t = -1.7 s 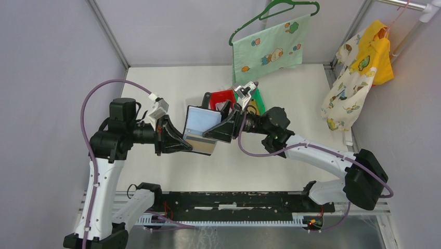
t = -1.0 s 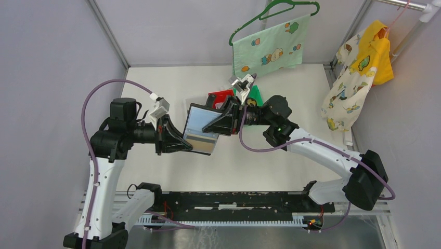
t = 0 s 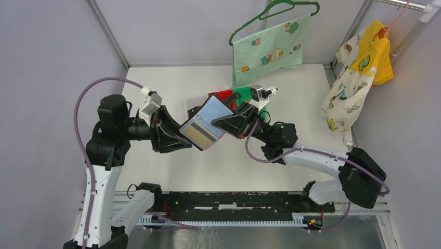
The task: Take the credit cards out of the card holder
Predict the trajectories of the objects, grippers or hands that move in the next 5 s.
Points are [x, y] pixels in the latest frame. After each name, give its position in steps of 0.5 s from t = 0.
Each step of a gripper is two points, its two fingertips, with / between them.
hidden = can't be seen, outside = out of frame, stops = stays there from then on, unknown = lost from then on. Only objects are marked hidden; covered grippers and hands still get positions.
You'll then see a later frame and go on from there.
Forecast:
black card holder with clear sleeves: [207, 123] [205, 130] [204, 136] [203, 142] [201, 149] [198, 150] [199, 148] [205, 147] [211, 146] stops
robot's left gripper: [193, 135]/[192, 143] [192, 137]/[192, 137] [193, 139]/[193, 140] [189, 150]/[189, 151] [185, 154]/[185, 154] [184, 152]/[184, 153] [186, 137]/[188, 157] [195, 135]/[195, 154] stops
robot's right gripper: [211, 121]/[211, 121] [213, 124]/[211, 123] [228, 121]/[228, 107] [213, 115]/[216, 89] [199, 153]/[194, 129] [193, 156]/[190, 143] [194, 144]/[194, 144] [210, 141]/[210, 141] [210, 143]/[210, 143] [213, 143]/[213, 143] [215, 143]/[215, 143]

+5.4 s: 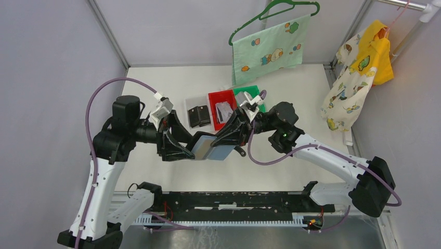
black card holder with clear sleeves: [212, 147] [211, 148] [210, 149] [206, 149] [200, 145] [195, 139] [191, 130] [193, 125] [198, 126] [204, 123] [206, 120]
robot's left gripper: [197, 142]/[195, 155] [197, 150]/[196, 152] [196, 152]/[196, 152] [192, 146]/[192, 146] [191, 135]/[191, 135] [187, 120]/[187, 120] [190, 114]/[190, 114] [191, 109]/[191, 109] [193, 113]/[193, 113] [189, 115]/[195, 128] [188, 117]/[195, 133]
robot's right gripper: [210, 142]/[210, 142] [210, 143]/[210, 143] [210, 145]/[210, 145] [211, 151]/[206, 140] [210, 151]/[206, 139] [206, 146]/[203, 136] [196, 134]/[196, 134] [198, 133]/[201, 126] [199, 124]/[199, 124] [211, 114]/[211, 114] [212, 116]/[212, 116]

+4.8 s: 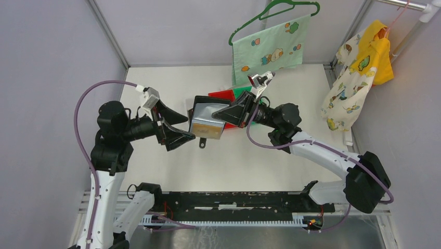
black card holder with clear sleeves: [209, 118] [203, 123] [202, 121] [202, 121] [202, 123] [201, 126] [198, 126] [196, 125] [197, 124] [197, 125] [191, 130]
robot's left gripper: [189, 118]/[195, 133] [192, 123]/[195, 139] [194, 141]/[194, 142] [193, 142]/[193, 143] [193, 134]/[192, 149] [190, 133]/[190, 140] [191, 136]/[189, 146] [190, 138]/[188, 150] [189, 141]/[189, 142] stops
robot's right gripper: [212, 114]/[212, 114] [206, 119]/[206, 119] [205, 113]/[204, 112] [201, 118]/[201, 113] [202, 114]/[202, 114] [206, 125]/[206, 125] [205, 124]/[205, 124] [201, 125]/[201, 125] [200, 126]/[199, 124] [229, 111]/[234, 100] [208, 130]/[209, 119]

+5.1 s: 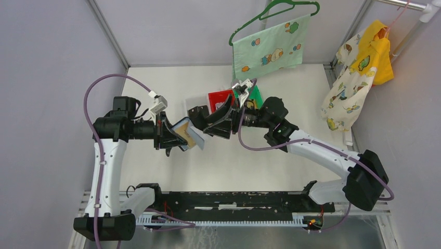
black card holder with clear sleeves: [189, 131] [194, 127] [192, 126] [192, 129] [192, 129] [192, 128] [190, 124] [189, 123] [190, 125] [190, 126] [187, 127]
robot's right gripper: [204, 131]/[204, 121] [215, 106]/[221, 91] [200, 142]/[202, 132] [198, 142]/[198, 133] [198, 137]/[198, 130] [195, 135]/[195, 130] [192, 126]/[192, 125] [190, 121]/[190, 121] [195, 124]/[195, 124] [194, 128]/[193, 126] [189, 128]/[190, 125]

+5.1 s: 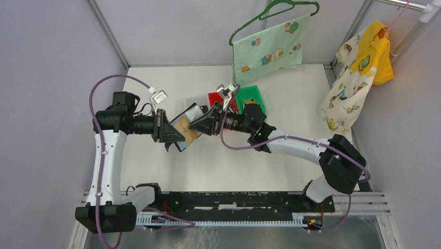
black card holder with clear sleeves: [187, 127] [187, 127] [189, 126] [189, 126] [191, 131] [193, 135] [195, 136] [196, 136] [196, 135] [196, 133] [196, 132]
robot's right gripper: [189, 128]/[190, 126] [187, 129]/[190, 124] [194, 131]/[195, 128] [191, 130]/[192, 128] [194, 132]/[194, 132] [197, 139]/[197, 139] [199, 137]/[199, 137] [201, 138]/[201, 138] [199, 134]/[199, 134] [200, 131]/[200, 131] [207, 127]/[207, 127]

